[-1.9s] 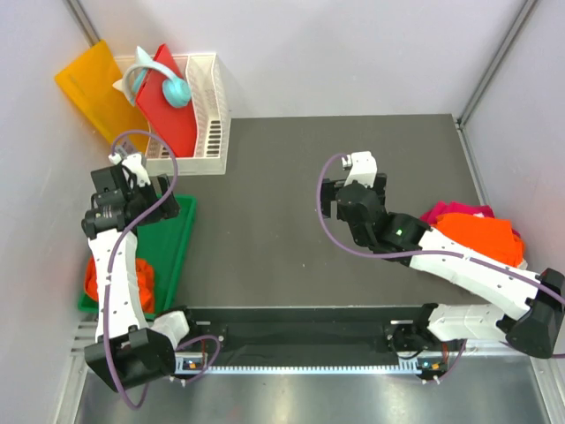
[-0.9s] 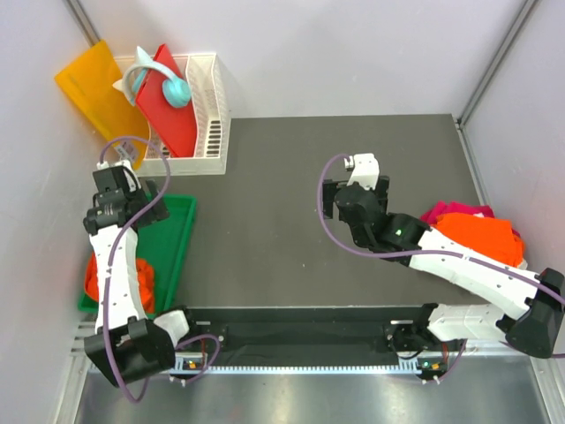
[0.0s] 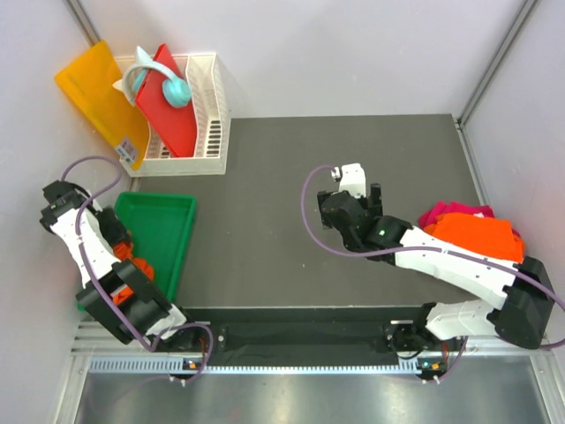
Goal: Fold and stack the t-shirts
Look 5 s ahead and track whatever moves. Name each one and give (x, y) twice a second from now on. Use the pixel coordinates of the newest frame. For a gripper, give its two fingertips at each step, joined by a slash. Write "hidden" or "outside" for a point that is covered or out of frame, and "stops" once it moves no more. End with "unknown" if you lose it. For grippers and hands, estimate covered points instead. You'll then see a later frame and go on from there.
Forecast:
orange t-shirt: (119, 272) (119, 272) (124, 268) (156, 181) (219, 192) (237, 199) (249, 204) (255, 208) (253, 209) (252, 210) (250, 212)
robot's left gripper: (109, 259)/(129, 246) (117, 269)/(132, 262) (126, 254)/(126, 254) (138, 93)/(138, 93) (248, 120)/(248, 120) (284, 156)/(284, 156) (292, 150)/(292, 150) (291, 123)/(291, 123) (289, 132)/(289, 132) (288, 130)/(288, 130) (286, 134)/(286, 134)
robot's right gripper: (332, 208)/(366, 203) (328, 207)/(363, 201) (328, 207)/(363, 202) (328, 203)/(364, 199) (339, 204)/(375, 203) (335, 215)/(372, 214) (298, 251)/(331, 241) (272, 259)/(297, 248) (270, 226)/(292, 220) (266, 228)/(284, 222) (269, 221)/(283, 217)

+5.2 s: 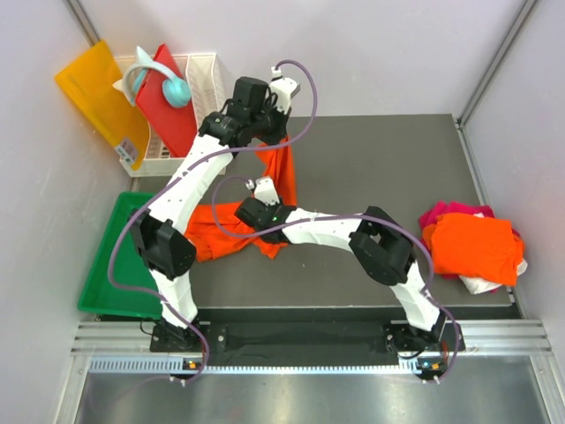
orange t-shirt: (250, 213) (250, 214) (280, 213) (302, 219) (300, 220) (296, 221) (295, 220) (297, 226) stops
robot's left gripper: (286, 135)/(286, 135) (281, 134)/(285, 136) (246, 134)/(274, 145) (241, 173)/(267, 185) (243, 205)/(265, 215) (253, 195)/(275, 205) (254, 195)/(277, 203) (257, 194)/(280, 201) (254, 205)/(278, 216) (233, 215)/(254, 221) (239, 215)/(254, 219)
robot's right gripper: (272, 222)/(282, 219) (283, 220)/(284, 220) (364, 172)/(365, 172) (376, 171)/(377, 171) (375, 186)/(375, 186) (316, 219)/(316, 219) (290, 212)/(291, 212) (310, 189)/(332, 186) (330, 201)/(352, 200) (331, 208)/(351, 208) (332, 212)/(352, 212)

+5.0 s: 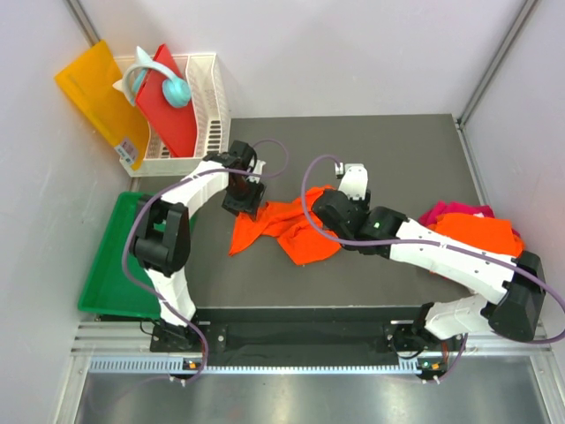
orange t-shirt: (292, 225) (292, 225) (294, 222) (306, 210) (299, 214) (298, 214) (304, 210) (316, 220) (320, 228) stops
robot's left gripper: (239, 215)/(254, 220) (245, 221)/(249, 222) (254, 208)/(254, 208) (267, 179)/(267, 179) (263, 186)/(263, 186) (262, 198)/(262, 198) (291, 225)/(291, 225) (339, 242)/(339, 242) (327, 212)/(342, 229) (260, 198)/(278, 205) (261, 205)/(279, 211)
robot's right gripper: (332, 212)/(352, 212) (332, 213)/(351, 213) (324, 245)/(343, 243) (297, 278)/(313, 272) (308, 264)/(318, 262) (327, 235)/(337, 236) (344, 181)/(353, 184) (357, 152)/(372, 157) (377, 151)/(396, 159) (354, 244)/(371, 249) (360, 254)/(372, 259)

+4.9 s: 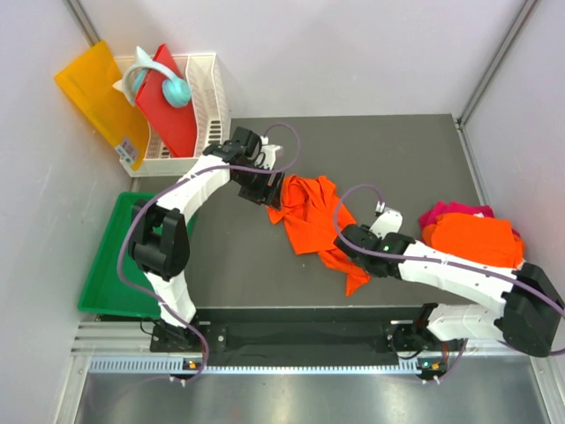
orange t-shirt: (319, 226) (319, 226) (319, 226) (326, 209) (355, 206) (373, 215) (371, 222) (371, 222) (370, 223) (368, 225) (362, 217)
robot's left gripper: (262, 204)/(280, 209) (258, 209)/(276, 215) (257, 212)/(276, 218) (257, 212)/(275, 218) (253, 201)/(271, 206) (278, 210)/(295, 217) (313, 227)/(330, 236) (332, 216)/(348, 225) (330, 224)/(346, 231) (334, 226)/(338, 228) (324, 207)/(324, 207)
robot's right gripper: (358, 252)/(371, 257) (365, 254)/(378, 260) (369, 259)/(376, 263) (363, 227)/(364, 227) (390, 142)/(391, 143) (381, 158)/(381, 159) (396, 164)/(397, 164) (397, 174)/(397, 174) (403, 178)/(403, 178) (400, 181)/(401, 182) (398, 181)/(399, 181)

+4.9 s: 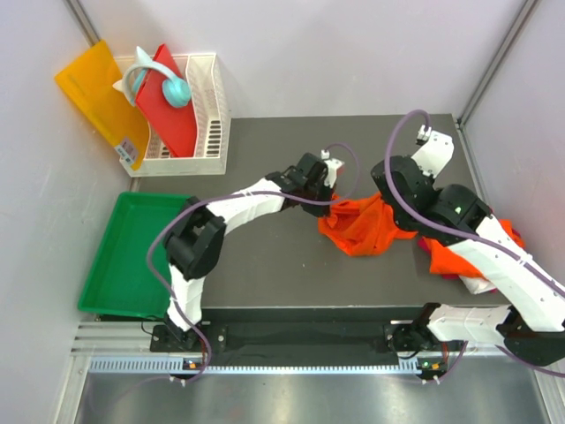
orange t-shirt: (365, 223) (336, 164) (297, 149) (316, 180) (322, 179) (331, 167) (331, 189) (323, 189) (327, 189) (333, 189) (338, 189)
robot's left gripper: (328, 214)/(328, 214) (220, 100)/(220, 100) (150, 103)/(150, 103) (167, 133)/(167, 133) (203, 151)/(203, 151) (221, 99)/(221, 99) (223, 177)/(241, 179) (263, 195)/(280, 207) (289, 213)/(300, 233) (302, 201)/(310, 221) (298, 200)/(298, 200)
robot's right gripper: (398, 181)/(398, 181) (434, 134)/(435, 134) (442, 99)/(443, 99) (453, 123)/(454, 123) (412, 127)/(413, 127) (431, 85)/(432, 85) (393, 148)/(394, 148) (374, 142)/(375, 142) (380, 142)/(381, 142) (386, 147)/(387, 147) (387, 150)/(388, 150)

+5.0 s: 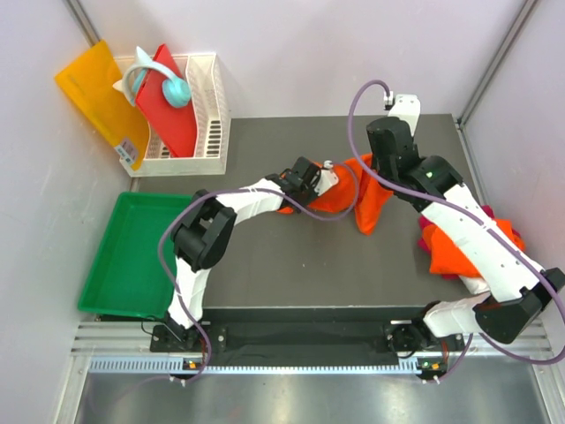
orange t-shirt: (340, 190) (290, 164) (304, 178) (307, 182) (310, 184) (311, 185) (311, 185) (310, 185) (306, 181) (319, 162) (313, 164)
robot's left gripper: (299, 201)/(299, 201) (245, 134)/(245, 134) (243, 154)/(263, 158) (239, 179)/(261, 184) (249, 192)/(268, 197) (266, 199)/(281, 204) (267, 199)/(280, 202) (268, 206)/(268, 206) (252, 153)/(252, 153) (201, 106)/(201, 106) (180, 107)/(180, 107)
robot's right gripper: (388, 150)/(388, 150) (373, 150)/(374, 150) (370, 152)/(370, 152) (364, 156)/(364, 156) (359, 156)/(360, 156) (359, 156)/(360, 156) (361, 155)/(361, 155) (362, 156)/(363, 157) (378, 158)/(378, 158) (432, 134)/(432, 135) (449, 109)/(449, 109)

